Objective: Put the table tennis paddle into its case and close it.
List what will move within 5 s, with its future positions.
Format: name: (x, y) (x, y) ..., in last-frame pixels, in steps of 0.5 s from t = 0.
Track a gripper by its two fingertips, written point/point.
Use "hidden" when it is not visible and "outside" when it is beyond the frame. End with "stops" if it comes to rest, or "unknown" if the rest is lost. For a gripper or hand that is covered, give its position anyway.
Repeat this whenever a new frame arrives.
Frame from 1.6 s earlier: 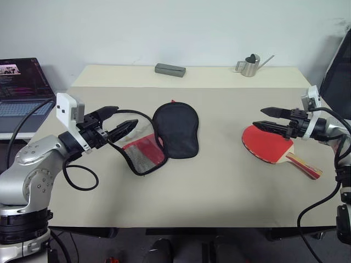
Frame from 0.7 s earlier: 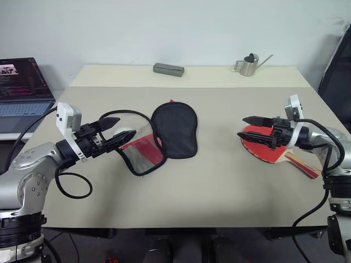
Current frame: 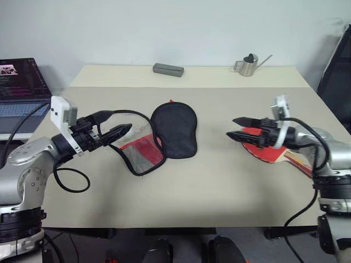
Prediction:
red and black paddle case: (152, 136) (150, 136) (148, 136) (147, 137) (145, 137) (153, 133) (168, 127) (184, 126) stops
white zipper pull charm: (125, 133) (123, 134) (122, 134) (120, 135) (118, 135) (125, 131) (139, 125) (154, 118) stops
left gripper: (132, 124)/(115, 112) (128, 133)/(112, 119) (125, 142)/(110, 127) (122, 143)/(107, 127) (122, 142)/(108, 126) (127, 141)/(113, 126) (135, 140)/(122, 125) (144, 139)/(132, 123) (148, 140)/(137, 123) (159, 144)/(150, 125) (170, 148)/(162, 127)
right gripper: (226, 134)/(232, 120) (208, 135)/(216, 125) (189, 137)/(200, 129) (182, 140)/(194, 132) (181, 142)/(188, 136) (190, 138)/(194, 135) (206, 134)/(209, 131) (220, 136)/(223, 133) (221, 137)/(228, 133) (242, 142)/(252, 135) (264, 147)/(276, 136)

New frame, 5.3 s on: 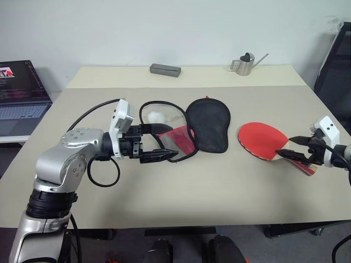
red table tennis paddle: (270, 146) (270, 146) (270, 146) (273, 143) (275, 125) (241, 116) (214, 114) (209, 115) (203, 117) stops
left gripper: (179, 152)/(173, 129) (196, 157)/(194, 129) (196, 157)/(195, 129) (186, 152)/(181, 127) (175, 147)/(167, 125) (166, 142)/(157, 122) (163, 140)/(152, 120) (163, 139)/(152, 118) (163, 139)/(152, 117) (163, 139)/(152, 117) (156, 135)/(143, 117)
right gripper: (275, 151)/(288, 139) (282, 157)/(295, 144) (278, 162)/(290, 150) (283, 158)/(292, 150) (285, 141)/(293, 135) (246, 132)/(254, 128) (216, 129)/(224, 127) (209, 129)/(216, 127) (201, 130)/(209, 127) (196, 125)/(210, 120) (204, 127)/(221, 119)

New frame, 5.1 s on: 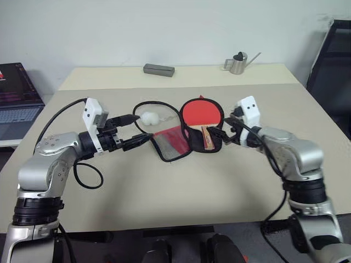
red and black paddle case: (181, 128) (181, 128) (184, 128) (185, 127) (197, 121) (207, 124) (205, 124) (203, 124) (202, 124) (197, 123) (197, 122)
left gripper: (154, 134)/(140, 117) (137, 132)/(121, 120) (141, 135)/(124, 125) (153, 131)/(137, 121) (174, 112)/(160, 100) (202, 125)/(187, 113) (185, 124)/(174, 112) (165, 125)/(154, 111) (158, 124)/(146, 109) (158, 124)/(145, 109) (149, 145)/(138, 130)
right gripper: (207, 128)/(223, 119) (223, 122)/(238, 108) (223, 124)/(235, 107) (229, 123)/(239, 105) (235, 119)/(245, 99) (238, 119)/(249, 100) (228, 122)/(241, 113) (219, 122)/(233, 118) (209, 132)/(223, 129) (203, 131)/(212, 128) (203, 131)/(207, 129)

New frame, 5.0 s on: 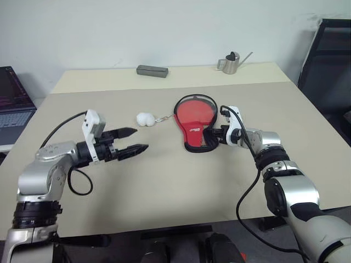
red table tennis paddle: (197, 120) (194, 133) (190, 148) (196, 169) (191, 171) stops
red and black paddle case: (197, 122) (194, 136) (190, 153) (197, 174) (191, 176) stops
white zipper pull charm: (146, 119) (148, 118) (151, 117) (165, 130) (160, 131) stops
left gripper: (149, 145)/(138, 130) (147, 169)/(139, 150) (146, 190)/(142, 167) (149, 202)/(147, 175) (152, 201)/(151, 175) (154, 199)/(152, 174) (153, 163)/(143, 144) (145, 142)/(130, 127) (141, 134)/(125, 119) (161, 129)/(146, 119) (169, 137)/(155, 128)
right gripper: (203, 131)/(207, 129) (199, 145)/(203, 143) (194, 162)/(197, 159) (205, 185)/(208, 182) (197, 189)/(201, 186) (209, 196)/(216, 191) (201, 165)/(212, 148) (181, 166)/(189, 144) (180, 168)/(188, 150) stops

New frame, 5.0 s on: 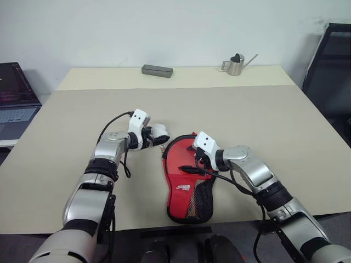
white zipper pull charm: (160, 131) (162, 131) (168, 125) (178, 124) (182, 115) (193, 112) (205, 117) (209, 129) (203, 127) stops
left gripper: (169, 137)/(155, 128) (166, 135)/(159, 131) (171, 129)/(164, 124) (180, 128)/(174, 123) (184, 118)/(178, 114) (196, 115)/(190, 111) (208, 120)/(201, 115) (210, 129)/(200, 120) (195, 108)/(182, 99) (193, 133)/(183, 119) (191, 159)/(184, 139)
right gripper: (178, 168)/(186, 148) (177, 166)/(187, 148) (176, 167)/(187, 149) (173, 170)/(186, 152) (174, 172)/(187, 154) (176, 174)/(190, 156) (177, 175)/(191, 157) (176, 174)/(190, 156) (180, 171)/(192, 153) (200, 164)/(210, 145) (220, 157)/(229, 138)

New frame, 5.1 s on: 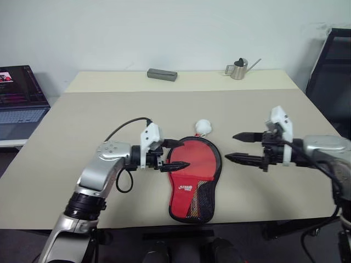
red table tennis paddle: (194, 173) (194, 173) (194, 173) (194, 173) (194, 173) (194, 173) (194, 173) (194, 173) (199, 173) (204, 173) (203, 174)
red and black paddle case: (193, 179) (193, 179) (193, 179) (193, 179) (193, 179) (193, 179) (193, 179) (194, 179) (199, 178) (204, 178) (202, 180)
white zipper pull charm: (203, 127) (203, 127) (203, 127) (203, 127) (202, 127) (203, 125) (209, 122) (224, 126) (236, 144) (241, 158) (243, 163)
left gripper: (190, 164)/(184, 144) (193, 170)/(187, 153) (195, 173)/(188, 156) (197, 175)/(190, 157) (197, 175)/(189, 158) (197, 175)/(188, 158) (197, 176)/(189, 158) (199, 174)/(191, 158) (204, 171)/(195, 155) (208, 172)/(200, 155) (205, 178)/(199, 159)
right gripper: (224, 156)/(233, 137) (229, 145)/(239, 127) (211, 128)/(223, 115) (198, 128)/(211, 120) (195, 130)/(205, 122) (197, 131)/(203, 123) (204, 129)/(209, 122) (221, 131)/(226, 124) (234, 148)/(239, 141) (240, 162)/(246, 156) (242, 167)/(247, 160)

